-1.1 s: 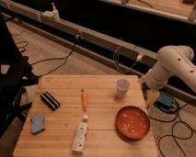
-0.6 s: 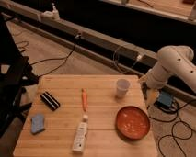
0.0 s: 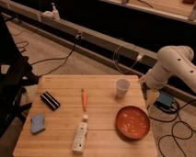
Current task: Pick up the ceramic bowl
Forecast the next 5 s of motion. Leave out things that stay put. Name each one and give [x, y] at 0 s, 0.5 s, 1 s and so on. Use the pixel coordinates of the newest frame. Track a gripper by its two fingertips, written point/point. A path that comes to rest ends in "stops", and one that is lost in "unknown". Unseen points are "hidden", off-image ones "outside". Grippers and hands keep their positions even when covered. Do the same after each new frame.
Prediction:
robot's right gripper: [146, 103]/[138, 82] [146, 103]/[138, 83] [146, 103]/[138, 83] [145, 100]/[139, 80] [140, 106]/[136, 87] [138, 108]/[135, 89] [137, 110]/[134, 91] [135, 115]/[133, 97] [132, 120]/[130, 103] [131, 118]/[130, 108] [129, 110]/[129, 109]

